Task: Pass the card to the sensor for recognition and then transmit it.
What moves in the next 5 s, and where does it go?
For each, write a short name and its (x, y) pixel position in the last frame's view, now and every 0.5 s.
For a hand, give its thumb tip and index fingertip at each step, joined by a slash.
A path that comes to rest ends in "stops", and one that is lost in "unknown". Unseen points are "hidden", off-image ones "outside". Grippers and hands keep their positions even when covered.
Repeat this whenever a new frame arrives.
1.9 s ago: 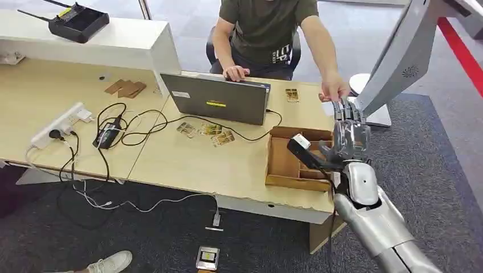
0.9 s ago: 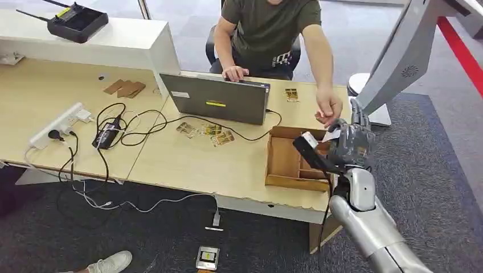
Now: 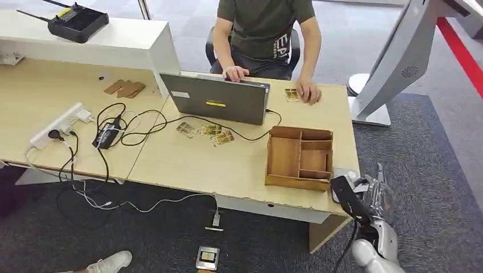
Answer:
white card: (357, 189) (350, 191) (344, 155) (331, 123) (308, 107) (291, 103) (288, 78) (301, 86) (303, 92) hidden hidden
robot hand: (356, 189)/(363, 180) (349, 194)/(352, 184) (340, 158)/(343, 147) (326, 127)/(327, 114) (306, 113)/(305, 99) (292, 110)/(290, 96) (282, 118)/(302, 72) (289, 168)/(308, 122) (293, 197)/(310, 153) (299, 201)/(308, 159) (309, 192)/(311, 152)
human hand on the right: (299, 93)/(305, 101) (299, 92)/(305, 101) (299, 92)/(305, 101) (296, 84)/(302, 93) (288, 82)/(293, 89) (275, 94)/(281, 106) (286, 74)/(288, 82) (297, 76)/(302, 85) (296, 80)/(303, 90) (281, 90)/(288, 101) (282, 89)/(291, 100)

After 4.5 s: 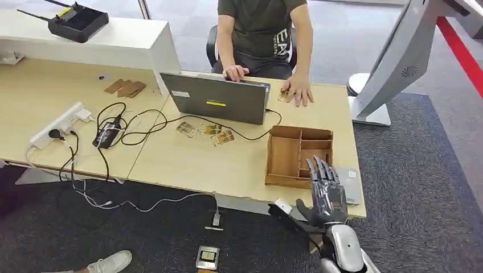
brown card: hidden hidden hidden hidden hidden hidden (311, 179) (311, 164) (311, 149) (308, 141) (303, 137)
robot hand: (299, 201)/(308, 159) (309, 192)/(311, 152) (311, 192)/(315, 152) (311, 192)/(316, 152) (310, 192)/(313, 154) (310, 189)/(313, 163) (311, 186)/(313, 172) (315, 173)/(317, 159) (318, 159)/(320, 147) (311, 151)/(313, 137) (302, 146)/(303, 131)

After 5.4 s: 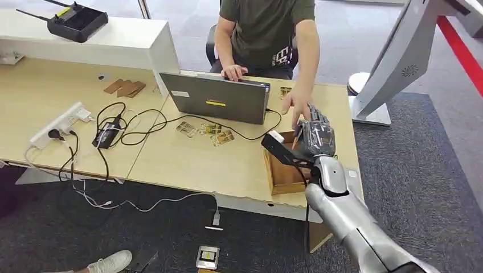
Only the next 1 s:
brown card: (297, 140) (298, 110) (300, 81)
robot hand: (297, 149)/(297, 132) (295, 149)/(300, 117) (294, 149)/(302, 103)
human hand on the right: (284, 112)/(294, 127) (288, 95)/(295, 106) (293, 78)/(297, 84)

